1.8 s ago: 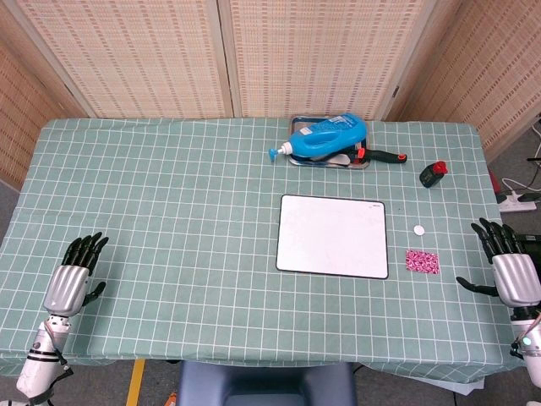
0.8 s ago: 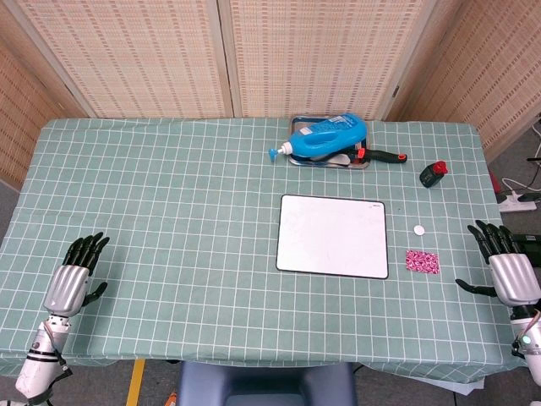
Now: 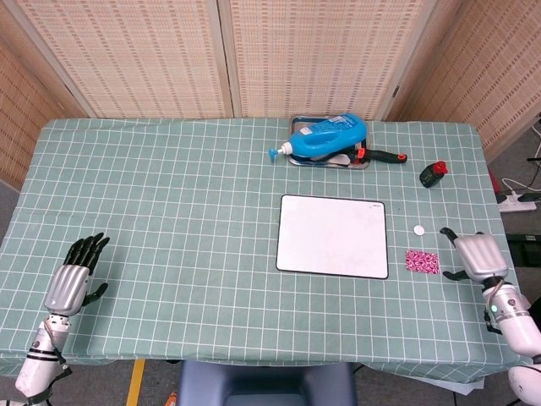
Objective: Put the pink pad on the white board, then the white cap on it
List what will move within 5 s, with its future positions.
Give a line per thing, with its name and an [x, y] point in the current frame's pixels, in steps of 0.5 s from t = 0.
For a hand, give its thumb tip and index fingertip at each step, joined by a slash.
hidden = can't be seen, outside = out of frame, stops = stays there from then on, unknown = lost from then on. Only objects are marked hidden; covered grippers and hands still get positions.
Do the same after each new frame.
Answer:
pink patterned pad: [422, 261] [422, 261] [422, 261] [422, 261] [422, 261] [422, 261] [422, 261] [422, 262] [420, 261] [390, 247] [347, 234]
right robot hand: [443, 272]/[440, 231] [434, 277]/[431, 241] [428, 273]/[431, 248] [427, 273]/[430, 248] [430, 275]/[427, 246] [432, 277]/[425, 247] [430, 277]/[423, 249] [430, 277]/[423, 251] [428, 274]/[421, 249] [399, 260]/[391, 235] [357, 246]/[348, 222]

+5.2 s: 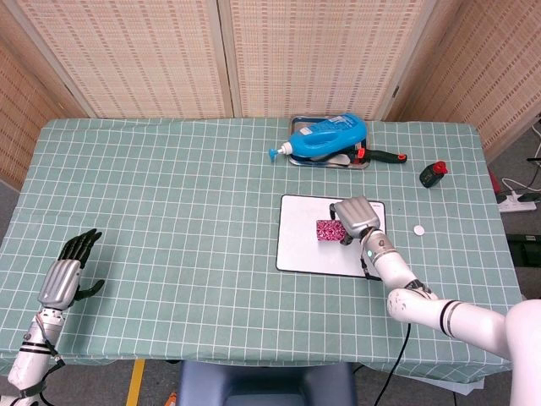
round white cap: [419, 230] [419, 230] [419, 230] [419, 230] [419, 230] [419, 230] [419, 230] [419, 230] [419, 229] [418, 229] [396, 226]
right robot hand: [341, 242]/[333, 218] [347, 244]/[338, 218] [354, 242]/[344, 211] [410, 232]/[407, 207] [421, 237]/[420, 218] [419, 236]/[419, 219] [420, 237]/[420, 221] [420, 238]/[419, 223] [418, 237]/[417, 223] [417, 237]/[416, 223] [397, 235]/[394, 220]

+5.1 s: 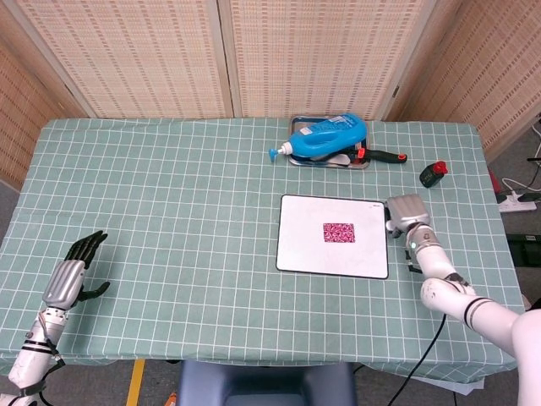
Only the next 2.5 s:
round white cap: [391, 225] [350, 229] [346, 230] stops
right robot hand: [392, 234]/[388, 220] [352, 239]/[347, 223] [349, 238]/[344, 223] [352, 239]/[344, 217] [388, 233]/[390, 201] [453, 253]/[487, 206]

